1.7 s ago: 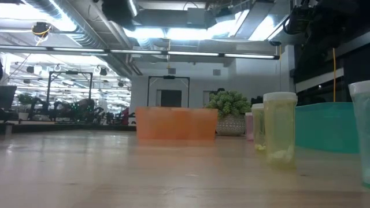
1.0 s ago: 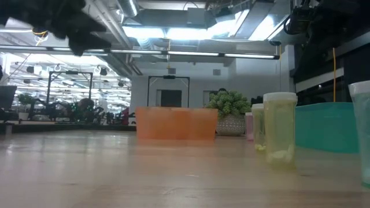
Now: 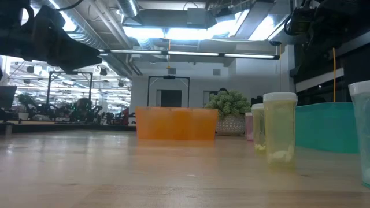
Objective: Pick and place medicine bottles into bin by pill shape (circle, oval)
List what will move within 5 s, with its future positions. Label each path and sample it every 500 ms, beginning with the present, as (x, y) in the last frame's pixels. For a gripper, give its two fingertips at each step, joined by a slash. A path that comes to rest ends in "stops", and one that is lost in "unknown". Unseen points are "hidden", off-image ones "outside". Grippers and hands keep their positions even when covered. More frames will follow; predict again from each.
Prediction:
large teal pill bottle: (365, 133) (365, 133) (365, 133) (365, 133) (365, 133) (365, 133) (365, 133) (365, 133) (357, 120) (337, 87) (316, 54)
robot's right gripper: (306, 62)/(301, 74) (306, 62)/(302, 74) (310, 61)/(302, 73) (285, 53)/(272, 66) (318, 35)/(275, 49) outside/(323, 73) outside/(337, 110) outside/(333, 100) outside/(342, 98) outside/(347, 68) (316, 28)/(312, 31)

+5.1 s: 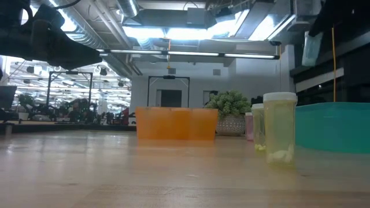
large teal pill bottle: (312, 48) (320, 81) (329, 113) (332, 127) stops
robot's right gripper: (315, 31)/(314, 35) (318, 90)/(319, 91) (327, 102)/(323, 103) (333, 113)/(328, 113) (337, 106)/(328, 106) (304, 35)/(291, 44) (266, 26)/(262, 31) (261, 44)/(257, 52) (284, 87)/(266, 92) (295, 115)/(275, 115) (292, 123)/(279, 122)

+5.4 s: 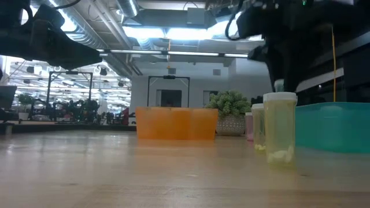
small teal pill bottle: (282, 98) (319, 55) (314, 80) (310, 104) (308, 119) hidden hidden hidden hidden hidden hidden
robot's right gripper: (288, 95)/(279, 97) (324, 47)/(317, 49) (333, 97)/(328, 96) (315, 111)/(313, 110) (309, 115)/(308, 115) (302, 122)/(303, 121) (302, 123)/(304, 122) (291, 97)/(294, 97) (242, 71)/(242, 74) (243, 73)/(242, 75) (248, 75)/(247, 78)

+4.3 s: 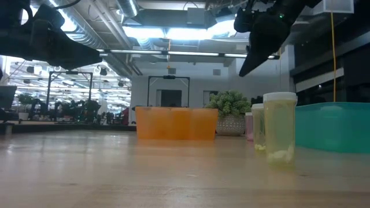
pink pill bottle: (251, 127) (251, 127) (251, 127) (252, 127) (253, 127) (262, 107) (304, 83) (322, 95) (331, 112) hidden hidden
robot's right gripper: (242, 72)/(242, 74) (242, 73)/(242, 75) (258, 86)/(255, 89) (259, 122)/(254, 120) (253, 122)/(250, 121) (259, 112)/(257, 112) (302, 70)/(299, 71) (323, 72)/(320, 73) (338, 114)/(335, 113) (325, 121)/(323, 120) (322, 121)/(320, 120)

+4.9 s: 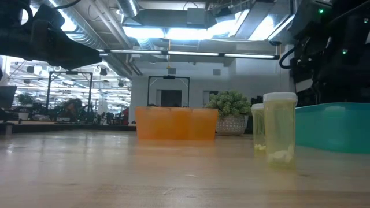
large yellow pill bottle: (280, 129) (280, 129) (280, 129) (280, 129) (280, 129) (280, 129) (280, 129) (280, 125) (294, 61) hidden hidden
robot's right gripper: (322, 121)/(320, 120) (322, 120)/(320, 119) (302, 78)/(301, 83) (298, 19)/(281, 43) (367, 101)/(316, 113) (306, 93)/(268, 97) (295, 101)/(258, 103) (284, 107)/(258, 107) (295, 49)/(280, 53) (329, 44)/(326, 45) (350, 109)/(348, 109)

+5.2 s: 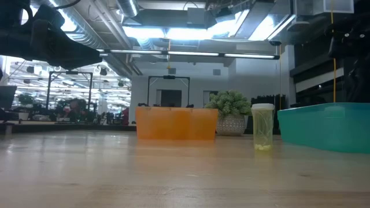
small yellow pill bottle: (262, 127) (262, 127) (262, 127) (262, 127) (262, 127) (262, 127) (280, 103) (301, 73) (315, 90) (316, 110) (317, 116)
robot's right gripper: (352, 114)/(349, 114) (361, 114)/(355, 114) (322, 47)/(314, 59) (299, 105)/(285, 106) (271, 122)/(258, 122) (263, 117)/(252, 118) (261, 96)/(255, 99) (296, 58)/(294, 60) (314, 74)/(313, 76) (314, 103)/(314, 104) (317, 107)/(317, 108)

